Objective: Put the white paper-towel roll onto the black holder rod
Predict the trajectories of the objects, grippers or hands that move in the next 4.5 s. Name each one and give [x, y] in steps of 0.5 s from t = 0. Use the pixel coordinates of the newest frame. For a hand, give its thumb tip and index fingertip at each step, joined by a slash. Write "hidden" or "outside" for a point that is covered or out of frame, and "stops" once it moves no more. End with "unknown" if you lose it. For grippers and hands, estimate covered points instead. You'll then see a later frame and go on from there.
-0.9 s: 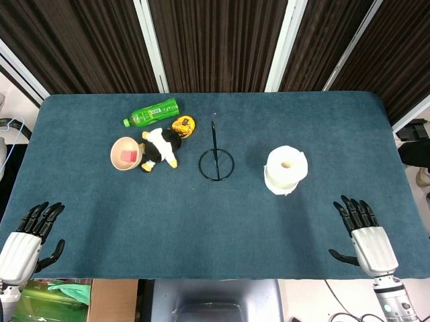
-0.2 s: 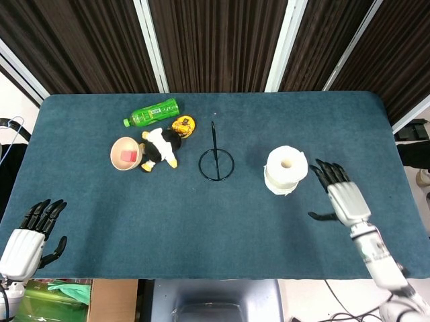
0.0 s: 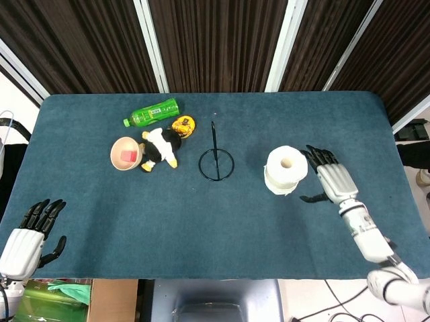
white paper-towel roll: [286, 170] [286, 170] [285, 170] [287, 164] [281, 133] [251, 115] [224, 117] [216, 127] [223, 157] [219, 157]
right robot hand: [300, 197]/[301, 151] [292, 185]/[292, 142] [286, 187]/[286, 146] [287, 178]/[293, 139] [281, 153]/[294, 104] [250, 137]/[265, 85] [222, 135]/[235, 88] [216, 143]/[226, 97] [226, 146]/[232, 91] [299, 208]/[304, 157]

